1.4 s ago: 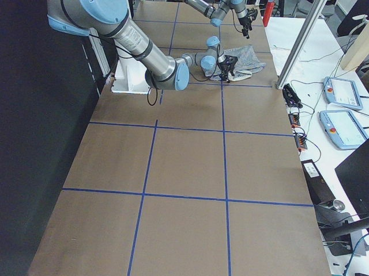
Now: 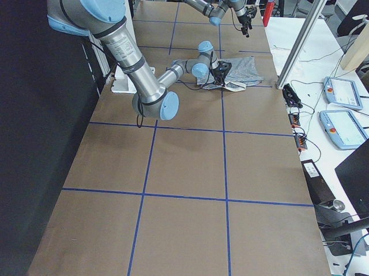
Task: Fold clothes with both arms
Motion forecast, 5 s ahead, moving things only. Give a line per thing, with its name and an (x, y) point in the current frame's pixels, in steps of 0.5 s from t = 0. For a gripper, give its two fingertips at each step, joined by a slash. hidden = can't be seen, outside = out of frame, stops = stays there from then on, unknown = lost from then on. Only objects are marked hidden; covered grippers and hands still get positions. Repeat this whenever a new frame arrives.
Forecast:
striped shirt with white collar: (231, 74) (227, 78) (223, 82) (219, 85) stops
robot's right gripper: (224, 86)/(224, 87) (210, 97)/(209, 97) (207, 100)/(207, 101) (204, 97)/(202, 105) (193, 83)/(191, 92) (186, 83)/(188, 89) (185, 84)/(187, 88) (184, 86)/(186, 89) (185, 88)/(185, 89) (185, 90)/(185, 90) (183, 96)/(183, 96)

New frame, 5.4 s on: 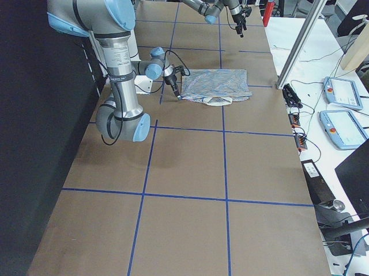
robot's right gripper: (180, 96)/(181, 100) (186, 90)/(188, 97) (191, 90)/(193, 97) (191, 93)/(193, 99) (193, 97)/(195, 103) (195, 104)/(198, 110) (199, 100)/(201, 106) (205, 87)/(207, 93) (206, 91)/(209, 97) (207, 96)/(210, 101) (214, 105)/(218, 110)

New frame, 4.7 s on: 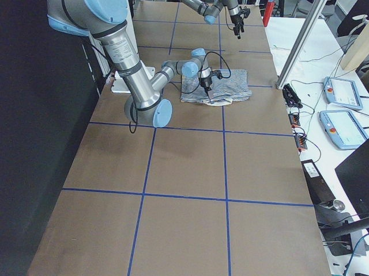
robot's left gripper: (243, 34)/(239, 40) (243, 34)/(239, 40) (243, 34)/(239, 41) (244, 34)/(240, 40) (244, 33)/(240, 38) (245, 32)/(240, 38) (245, 32)/(240, 38) (244, 32)/(240, 38) (238, 37)/(234, 41) (218, 49)/(216, 51) (193, 64)/(196, 65)
robot's right gripper: (209, 99)/(213, 104) (217, 109)/(221, 114) (221, 103)/(225, 110) (228, 90)/(232, 96) (231, 92)/(234, 98) (233, 92)/(235, 99) (234, 98)/(237, 104) (243, 105)/(247, 112) (243, 98)/(247, 107) (229, 86)/(228, 98) (213, 87)/(208, 101)

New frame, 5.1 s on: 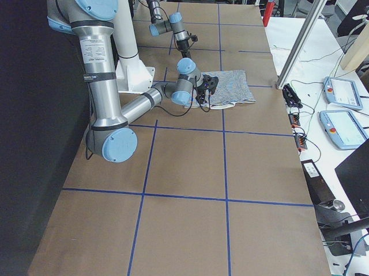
robot's left gripper: (189, 67)/(191, 68) (181, 72)/(183, 73) (180, 73)/(182, 75) (180, 74)/(182, 75) stops
robot's right gripper: (211, 88)/(206, 102) (210, 89)/(205, 103) (210, 89)/(205, 103) (210, 89)/(205, 103) (210, 89)/(205, 103) (210, 90)/(205, 103) (209, 90)/(204, 103) (201, 88)/(195, 98) (192, 89)/(186, 96) (193, 95)/(188, 100) (195, 98)/(189, 103)

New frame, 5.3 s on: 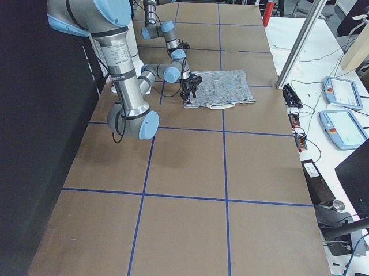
striped shirt with white collar: (218, 89) (218, 89) (219, 88) (215, 86) (208, 84) (201, 82) (201, 81) (204, 82) stops
robot's left gripper: (182, 75)/(182, 75) (182, 75)/(182, 75) (182, 75)/(182, 75) (180, 65)/(180, 65) (174, 49)/(174, 49) (182, 46)/(182, 46) (199, 48)/(199, 48) (208, 55)/(208, 55) (214, 61)/(214, 61) (218, 66)/(218, 66) (220, 61)/(221, 64)
robot's right gripper: (195, 98)/(189, 103) (194, 99)/(191, 102) (193, 98)/(193, 99) (192, 89)/(192, 89) (178, 73)/(178, 73) (178, 73)/(178, 73) (194, 75)/(194, 75) (210, 80)/(210, 80) (217, 87)/(217, 87) (218, 91)/(218, 91) (220, 88)/(218, 90)

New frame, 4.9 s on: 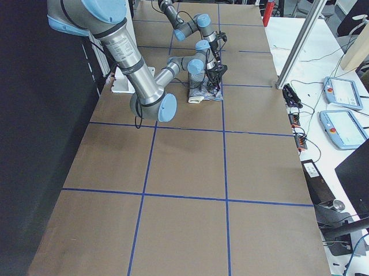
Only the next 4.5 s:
robot's left gripper: (219, 64)/(219, 65) (223, 51)/(223, 56) (224, 48)/(223, 54) (224, 48)/(223, 53) (223, 48)/(223, 52) (223, 48)/(222, 52) (220, 53)/(220, 58) (217, 62)/(218, 68) (218, 62)/(219, 69) (220, 60)/(220, 68)
robot's right gripper: (219, 90)/(218, 91) (220, 80)/(217, 86) (211, 75)/(208, 84) (205, 83)/(205, 90) (212, 88)/(213, 94) (230, 92)/(231, 98) (239, 83)/(240, 91) (238, 82)/(239, 90) (237, 84)/(238, 92) (237, 86)/(238, 94)

